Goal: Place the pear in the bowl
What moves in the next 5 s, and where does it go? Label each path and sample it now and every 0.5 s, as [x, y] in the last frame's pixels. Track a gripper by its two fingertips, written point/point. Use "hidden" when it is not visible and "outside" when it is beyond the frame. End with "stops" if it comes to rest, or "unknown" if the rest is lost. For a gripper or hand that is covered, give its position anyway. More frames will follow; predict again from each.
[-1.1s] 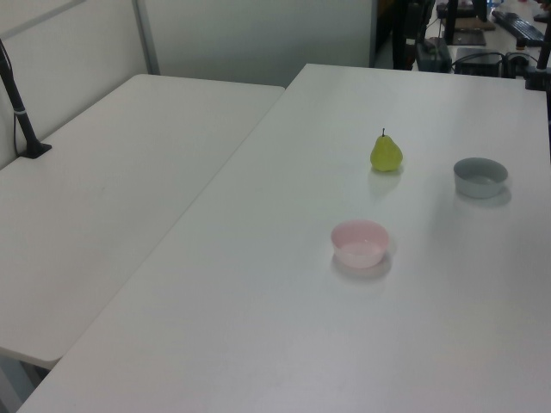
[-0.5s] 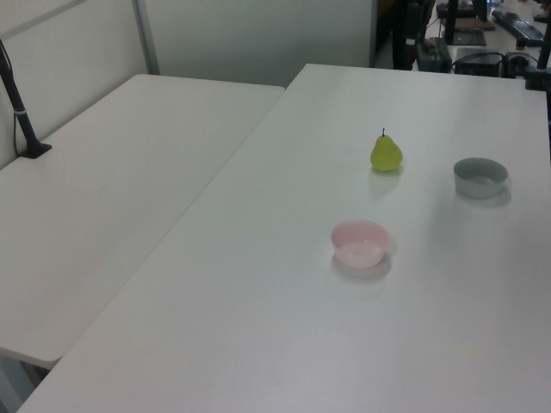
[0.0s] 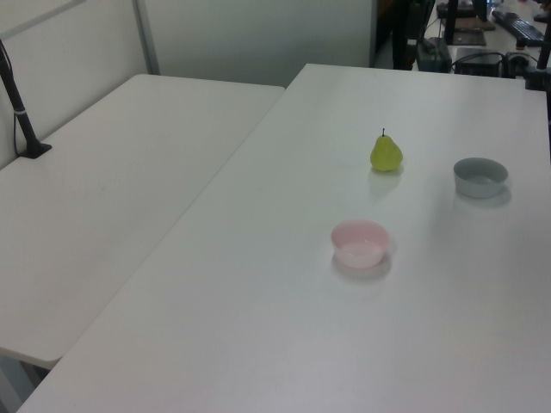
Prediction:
green pear: [387, 154] [387, 154] [387, 154] [387, 154] [387, 154] [386, 153] [385, 146] [392, 113] [407, 74] [406, 63] [398, 94]
gripper: [418, 43]/[410, 56] [416, 47]/[420, 61] [412, 78]/[414, 94] [398, 115]/[394, 132] [394, 138]/[391, 156] [391, 150]/[388, 164] [389, 143]/[387, 156] [397, 109]/[395, 122] [414, 66]/[412, 77] [411, 63]/[409, 73] [403, 92]/[402, 103]

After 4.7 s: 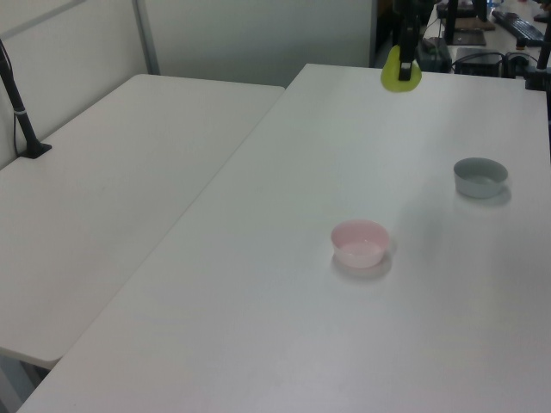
green pear: [401, 71] [396, 110] [377, 176] [361, 211] [354, 230] [354, 236] stops
gripper: [406, 71]/[404, 81] [401, 110]/[400, 122] [382, 173]/[381, 188] [365, 210]/[363, 226] [358, 227]/[356, 244] [359, 228]/[356, 247] [363, 205]/[353, 226] [382, 147]/[369, 166] [411, 87]/[395, 104] [419, 62]/[404, 76] [410, 57]/[403, 70]

